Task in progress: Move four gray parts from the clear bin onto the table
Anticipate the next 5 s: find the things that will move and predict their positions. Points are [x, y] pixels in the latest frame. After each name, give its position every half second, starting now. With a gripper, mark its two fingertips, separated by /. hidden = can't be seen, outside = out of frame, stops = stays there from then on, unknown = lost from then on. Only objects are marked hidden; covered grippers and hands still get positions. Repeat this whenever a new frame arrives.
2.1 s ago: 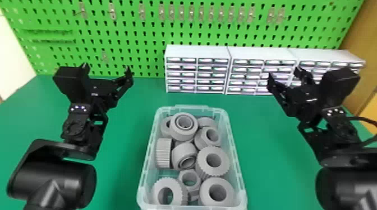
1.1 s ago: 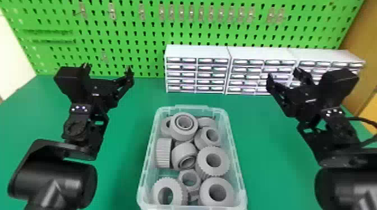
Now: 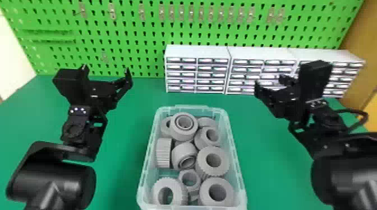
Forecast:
robot's right gripper: [257, 80]/[278, 75] [229, 92]/[248, 86] [206, 106]/[223, 97] [201, 119]/[217, 110] [201, 123]/[216, 114] [203, 123]/[218, 114] [200, 117]/[214, 107] [195, 115]/[208, 106] [186, 121]/[199, 111] [192, 122]/[204, 112] [193, 122]/[204, 113]

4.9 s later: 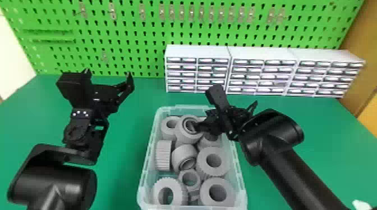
gray bearing: [189, 129] [190, 128] [191, 119] [194, 97] [213, 89] [256, 101] [275, 133] [274, 160] [273, 168] [274, 172] [274, 176]
robot's right gripper: [193, 122]/[205, 112] [195, 123]/[200, 119] [195, 123]/[200, 120] [195, 93]/[200, 90] [217, 69]/[223, 65] [267, 87]/[274, 85] [287, 128]/[295, 127] [282, 156]/[289, 156] [279, 165]/[286, 164] [280, 170]/[287, 169] [276, 169]/[294, 167]

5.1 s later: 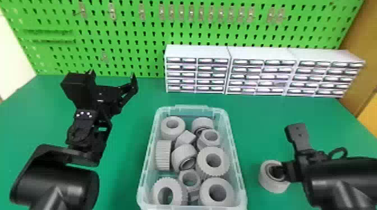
robot's right gripper: [276, 168]/[294, 165] [270, 132]/[289, 127] [242, 119]/[260, 112] [217, 131]/[234, 123] [218, 143]/[236, 135] [229, 147]/[246, 139] [232, 156]/[249, 147] [233, 158]/[249, 149] [232, 158]/[249, 149] [231, 157]/[248, 148] [222, 150]/[239, 141]

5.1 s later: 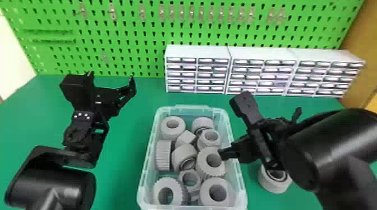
gray toothed gear: [212, 162] [212, 162] [212, 162] [212, 162] [212, 162] [212, 162] [212, 162] [213, 161] [215, 157] [218, 147] [228, 133]
gray bearing: [184, 158] [184, 158] [184, 158] [185, 157] [186, 157] [186, 157] [186, 157] [187, 157] [190, 155] [188, 149] [180, 135]
robot's right gripper: [219, 151]/[236, 142] [208, 160]/[223, 151] [202, 168]/[217, 158] [201, 175]/[216, 165] [199, 172]/[213, 162] [199, 170]/[213, 160] [199, 172]/[213, 161] [201, 170]/[212, 161] [204, 163]/[210, 158] [204, 149]/[209, 144] [205, 126]/[211, 122]

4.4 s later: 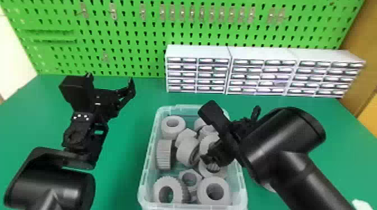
gray toothed gear: [216, 150] [226, 135] [236, 121] [252, 126] [269, 134] [283, 142] [287, 148] [292, 153] [294, 158] [290, 159] [290, 160]
gray bearing: [189, 152] [181, 138] [174, 124] [172, 121] stops
robot's right gripper: [204, 154]/[210, 149] [204, 130]/[210, 126] [218, 122]/[224, 117] [257, 127]/[264, 123] [270, 134]/[277, 131] [270, 144]/[277, 141] [279, 150]/[285, 147] [281, 157]/[287, 154] [281, 157]/[289, 154] [279, 158]/[294, 152] [276, 153]/[292, 145]

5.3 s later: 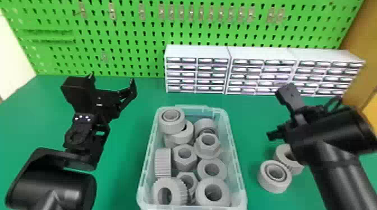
robot's right gripper: [269, 133]/[285, 125] [248, 120]/[266, 111] [233, 132]/[252, 124] [236, 146]/[254, 137] [236, 149]/[255, 141] [235, 148]/[253, 140] [229, 147]/[247, 138] [215, 140]/[231, 129] [203, 137]/[216, 125] [195, 142]/[207, 130] [191, 150]/[202, 138]

